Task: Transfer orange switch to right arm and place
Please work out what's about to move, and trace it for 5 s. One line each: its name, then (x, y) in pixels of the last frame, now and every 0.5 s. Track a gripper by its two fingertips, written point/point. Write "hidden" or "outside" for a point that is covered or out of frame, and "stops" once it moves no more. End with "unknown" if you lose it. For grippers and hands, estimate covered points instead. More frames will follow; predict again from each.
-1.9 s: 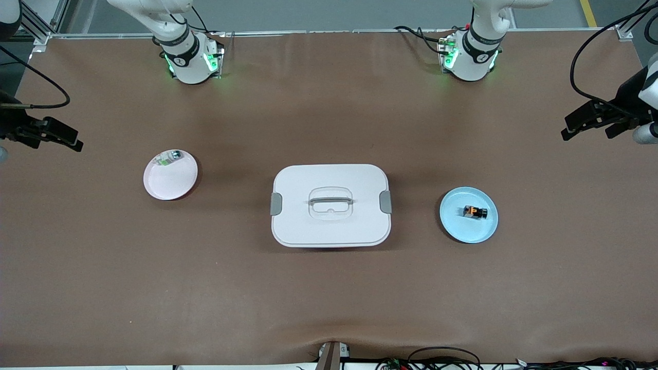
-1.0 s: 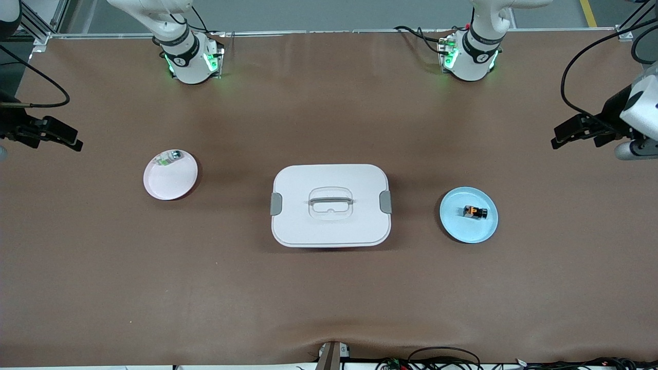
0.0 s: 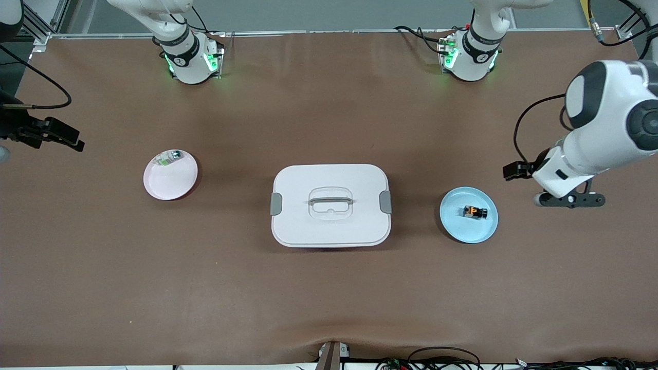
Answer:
robot's left gripper: (508, 178)/(544, 178) (494, 189)/(527, 191) (480, 194)/(511, 198) (469, 203)/(498, 207) (465, 203)/(493, 207) (462, 206)/(490, 211) (460, 210)/(487, 215) (459, 212)/(486, 217) (461, 213)/(484, 217) (462, 214)/(482, 218) (465, 219)/(487, 218)
robot's right gripper: (42, 145)/(81, 148) (43, 146)/(81, 149) (43, 146)/(82, 149) (43, 146)/(82, 149) (42, 147)/(81, 150) (42, 146)/(81, 149) (42, 145)/(81, 148) (42, 146)/(81, 149) (42, 146)/(81, 149) (47, 149)/(85, 152) (60, 151)/(95, 153)

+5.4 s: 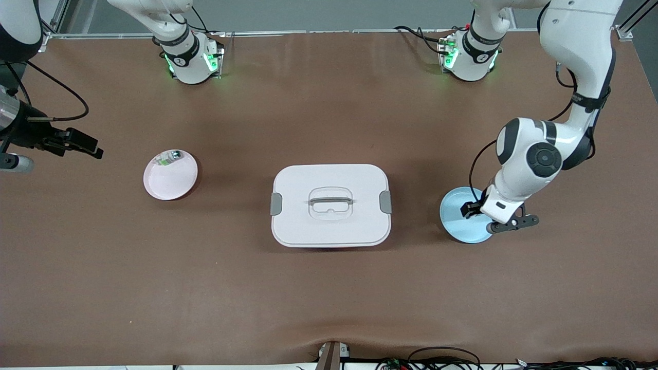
orange and black switch: (470, 211) (458, 203) (446, 194) (427, 193) (393, 200) (358, 198) (323, 195) stops
robot's left gripper: (468, 216)/(488, 212) (468, 205)/(486, 195) (459, 197)/(471, 181) (427, 205)/(431, 180) (389, 210)/(389, 184) (345, 207)/(345, 182) (323, 204)/(323, 180) stops
robot's right gripper: (66, 153)/(100, 155) (66, 153)/(101, 156) (67, 153)/(101, 156) (107, 153)/(136, 152) (154, 155)/(182, 150) (211, 161)/(239, 153) (266, 174)/(293, 168) (279, 187)/(306, 181) (299, 191)/(325, 184) (309, 193)/(334, 186) (315, 195)/(335, 189)

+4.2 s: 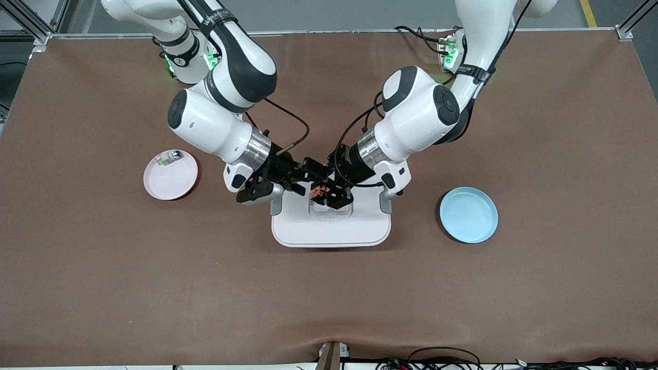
orange and black switch: (319, 192) (319, 193) (319, 193) (319, 193) (318, 193) (296, 199) (276, 206) hidden hidden hidden (166, 183)
robot's left gripper: (319, 202)/(320, 178) (319, 202)/(320, 178) (320, 202)/(320, 178) (320, 202)/(321, 178) (322, 206)/(323, 176) (325, 209)/(325, 177) (345, 222)/(342, 190) (369, 231)/(367, 200) (397, 229)/(401, 202) (421, 225)/(434, 201) (450, 219)/(469, 201)
robot's right gripper: (306, 192)/(332, 185) (309, 193)/(335, 186) (320, 195)/(333, 192) (321, 195)/(333, 192) (323, 195)/(334, 192) (313, 197)/(325, 194) (255, 214)/(267, 206) (200, 221)/(209, 208) (167, 217)/(172, 203) (172, 200)/(176, 187) (167, 189)/(171, 178)

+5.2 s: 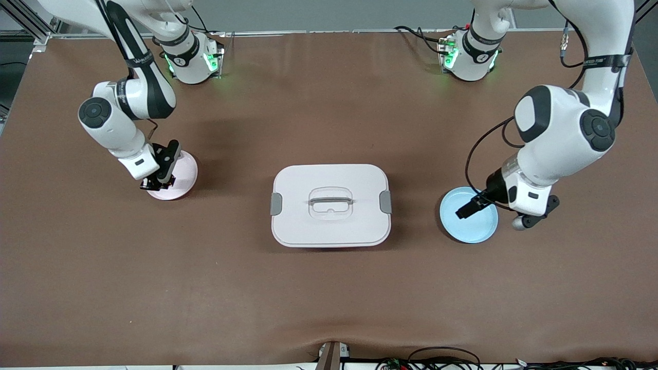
orange and black switch: (166, 183) (169, 178) (172, 173) stops
robot's left gripper: (461, 215)/(483, 200) (490, 205)/(518, 198) (520, 189)/(553, 185) (549, 183)/(584, 178) (550, 180)/(585, 174) (550, 180)/(585, 174) (547, 179)/(583, 174) (545, 179)/(581, 174) (549, 177)/(585, 172) (553, 149)/(590, 144) (563, 141)/(602, 138)
robot's right gripper: (164, 187)/(169, 176) (171, 179)/(175, 169) (171, 178)/(174, 168) (174, 178)/(177, 168) (175, 179)/(178, 169) (175, 180)/(178, 170) (172, 185)/(178, 168) (169, 189)/(177, 167) (167, 190)/(177, 167) (164, 187)/(177, 165) (157, 187)/(173, 165)

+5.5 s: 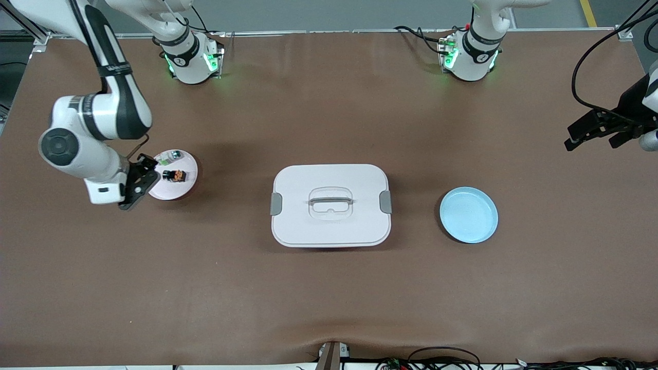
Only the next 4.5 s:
robot's right gripper: (133, 194)/(154, 172) (102, 198)/(131, 179) (63, 191)/(101, 186) (45, 182)/(83, 186) (48, 180)/(84, 184) (33, 160)/(71, 164) (32, 153)/(71, 156) (38, 154)/(77, 157) (39, 154)/(78, 157) (43, 154)/(84, 155)

